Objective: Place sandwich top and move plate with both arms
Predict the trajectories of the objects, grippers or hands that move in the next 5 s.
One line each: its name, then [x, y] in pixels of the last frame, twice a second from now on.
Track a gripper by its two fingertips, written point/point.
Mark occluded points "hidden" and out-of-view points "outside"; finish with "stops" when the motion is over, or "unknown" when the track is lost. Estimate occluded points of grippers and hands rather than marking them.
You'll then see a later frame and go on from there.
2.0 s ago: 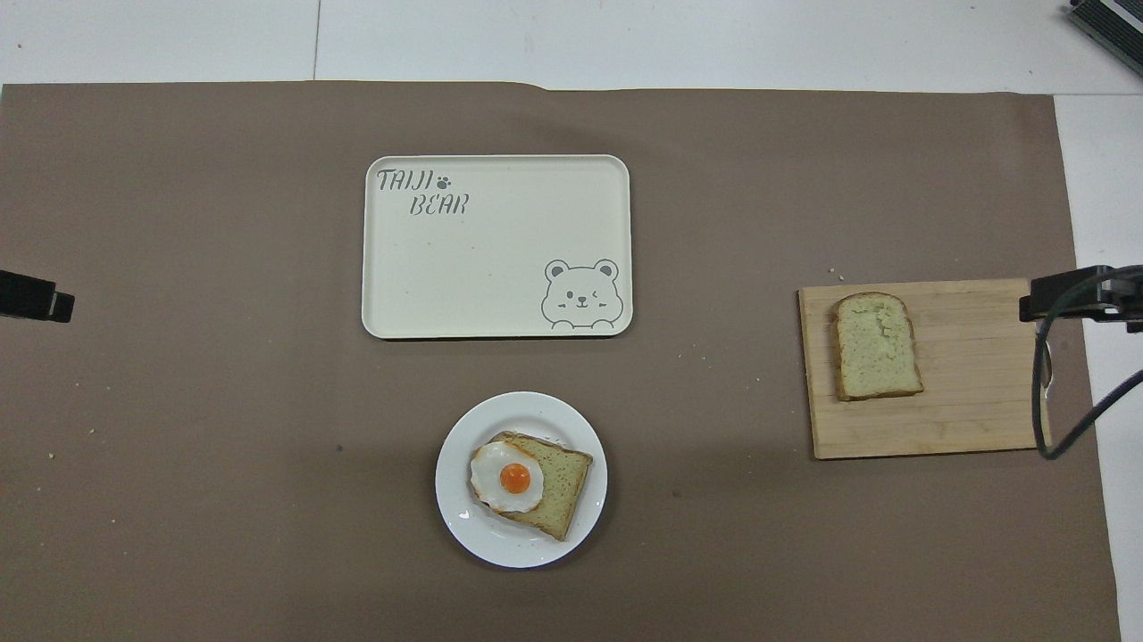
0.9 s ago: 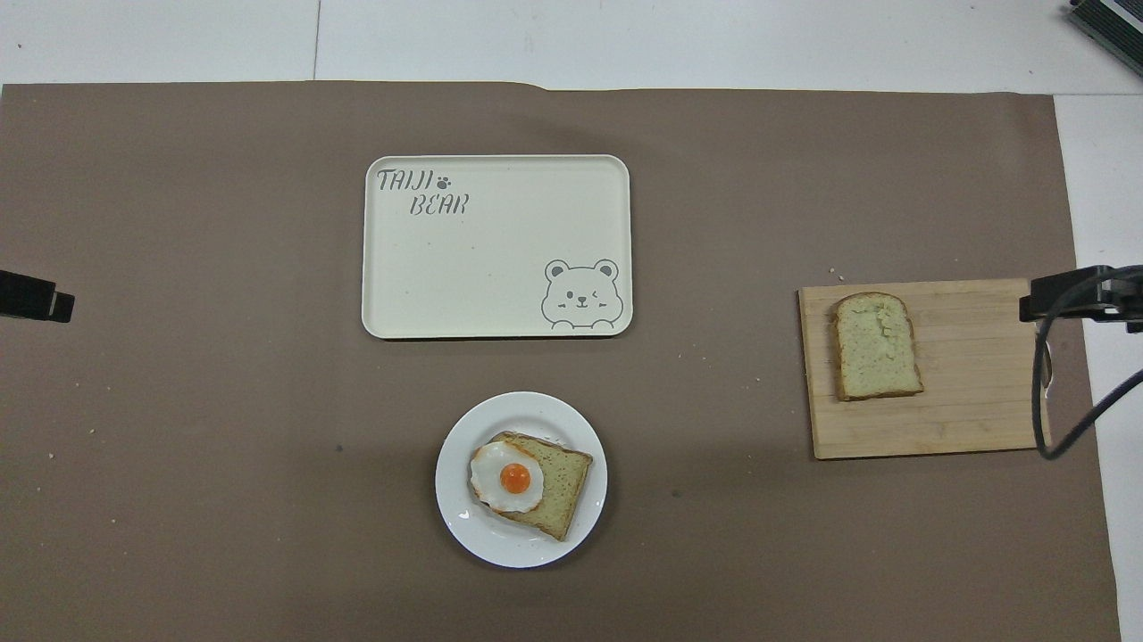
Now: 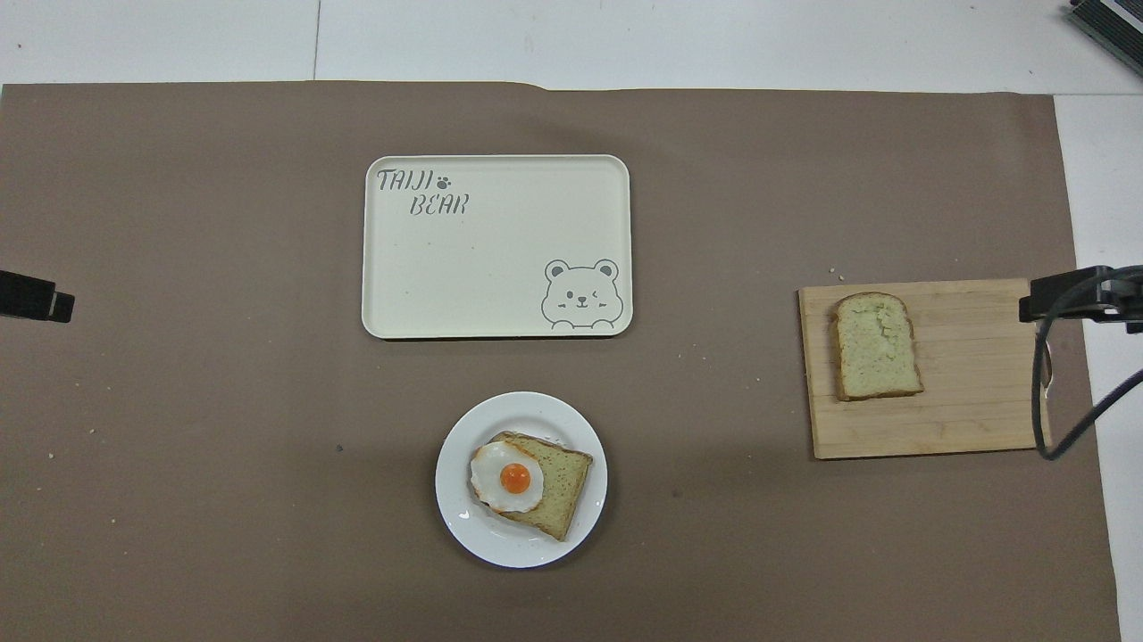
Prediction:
robot's right gripper: [1131, 320]/[1029, 309] [1130, 320]/[1029, 310] [1134, 321]/[1032, 311] [1134, 321]/[1032, 311] [1134, 321]/[1032, 311] [1134, 321]/[1032, 311] [1134, 321]/[1033, 311] [1134, 322]/[1032, 311] [1125, 324]/[1028, 312] [1037, 324]/[955, 317] [967, 315]/[902, 310]

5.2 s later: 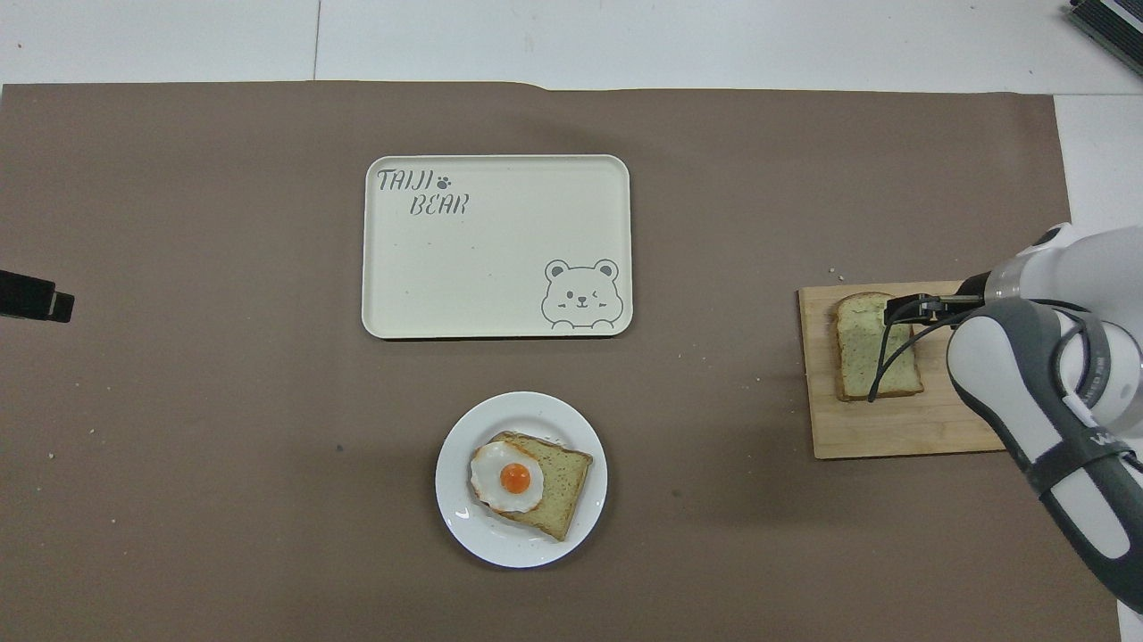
plain bread slice: [877, 346] [877, 346] [877, 346] [873, 342] [866, 332] [855, 327] [779, 357] [655, 405] [552, 435] [520, 448] [524, 456]
robot's left gripper: [63, 307]/outside [63, 307]/outside [63, 307]/outside [63, 307]/outside [75, 349]/outside [58, 324]/outside [44, 299]/outside [50, 297]/outside stops
robot's right gripper: [950, 321]/[888, 317] [935, 334]/[880, 328] [911, 333]/[883, 332] [899, 332]/[892, 331] [895, 317]/[889, 316] [894, 314]/[888, 314] [812, 340]/[804, 339] [686, 389]/[678, 389] [584, 419]/[576, 419] [557, 432]/[549, 432] [570, 436]/[547, 437]

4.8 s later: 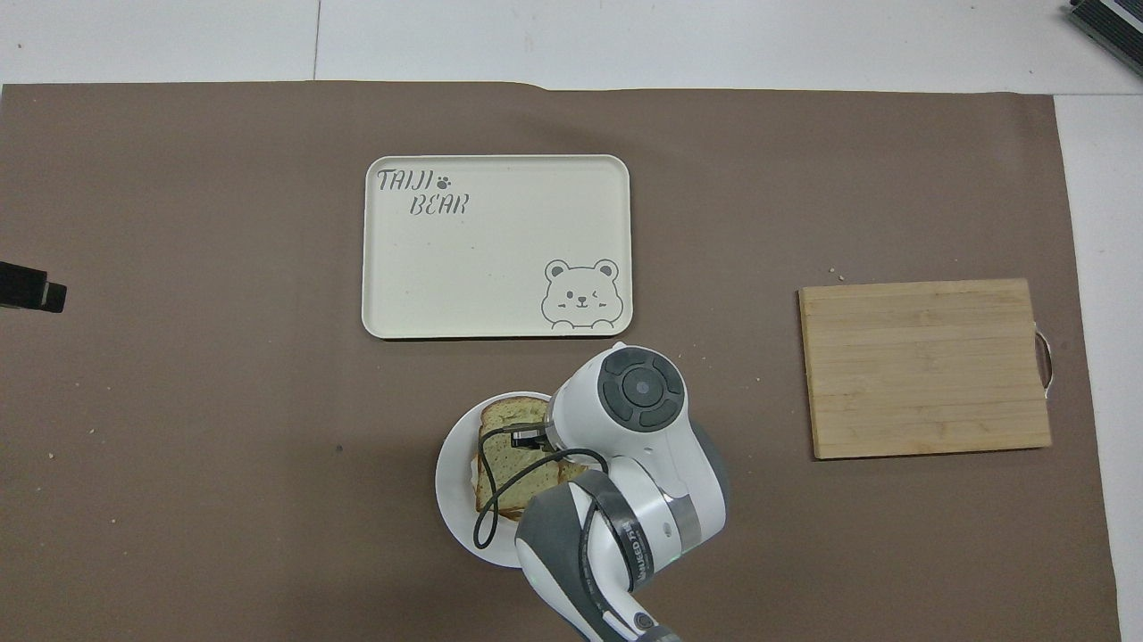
robot's left gripper: [56, 297]/outside [57, 297]/outside [57, 297]/outside [56, 297]/outside [59, 298]/outside [61, 298]/outside [69, 298]/outside [111, 292]/[20, 284] [288, 337]/[224, 323] [411, 406]/[361, 399] [446, 451]/[405, 445]
robot's right gripper: [558, 442]/[547, 442] [611, 405]/[560, 405] [726, 372]/[655, 373] [817, 375]/[748, 377] [907, 353]/[839, 351] [978, 294]/[900, 295] [1051, 289]/[963, 288] [1129, 299]/[1029, 297] [1121, 298]/[1021, 298] stops

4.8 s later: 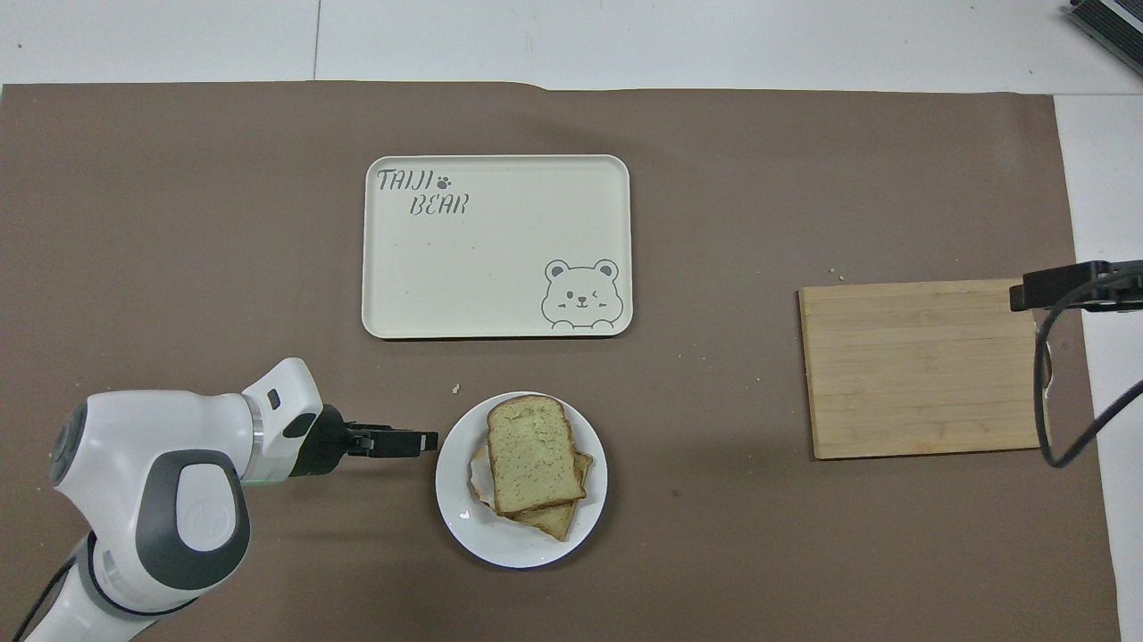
plain bread slice: [534, 455] [534, 455] [538, 455] [539, 435] [516, 358] [486, 257] [489, 223] [491, 204] stops
round white plate: [521, 480] [521, 480] [525, 480] [524, 461] [501, 386] [474, 287] [477, 252] [480, 231] stops
egg-topped bread slice: [536, 485] [536, 485] [539, 485] [539, 465] [516, 390] [490, 293] [491, 259] [493, 238] stops
fried egg: [507, 476] [507, 476] [510, 476] [509, 457] [486, 382] [456, 284] [463, 250] [466, 231] stops
robot's left gripper: [436, 434]/[390, 428] [464, 463]/[429, 457] [475, 472]/[455, 469] [468, 468]/[465, 467] [426, 378]/[424, 378] [403, 281]/[402, 281] [416, 246]/[414, 247] [418, 228]/[417, 229] [423, 231]/[404, 236] [351, 216]/[300, 217] [189, 243]/[107, 221]

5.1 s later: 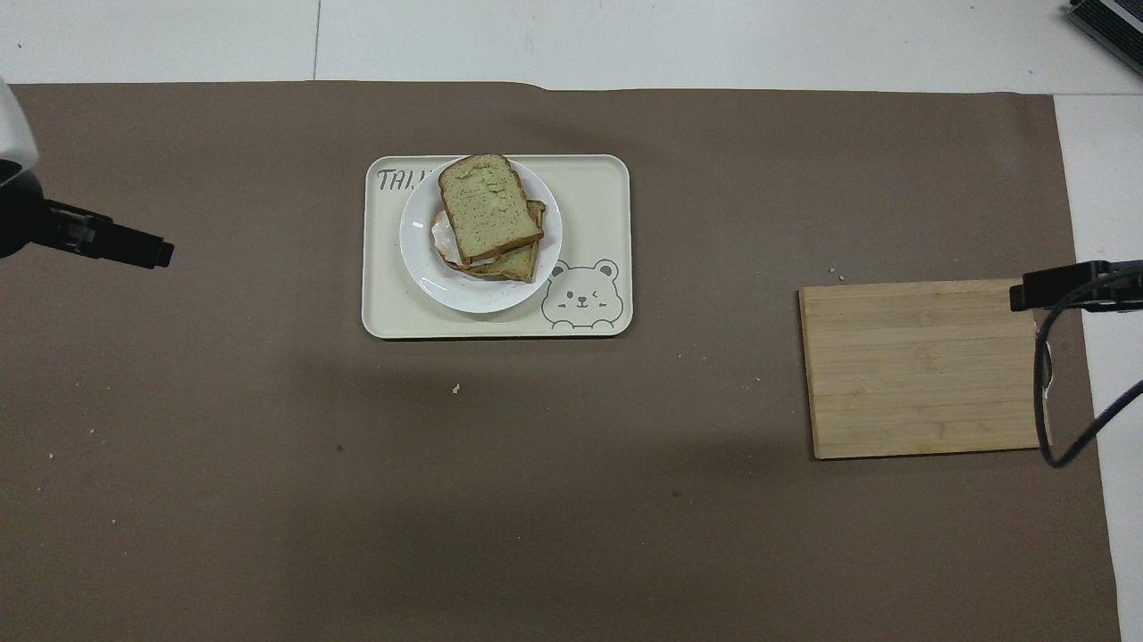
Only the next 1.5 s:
robot's left gripper: [173, 249]/[88, 226] [74, 307]/outside [23, 359]/outside [11, 351]/outside

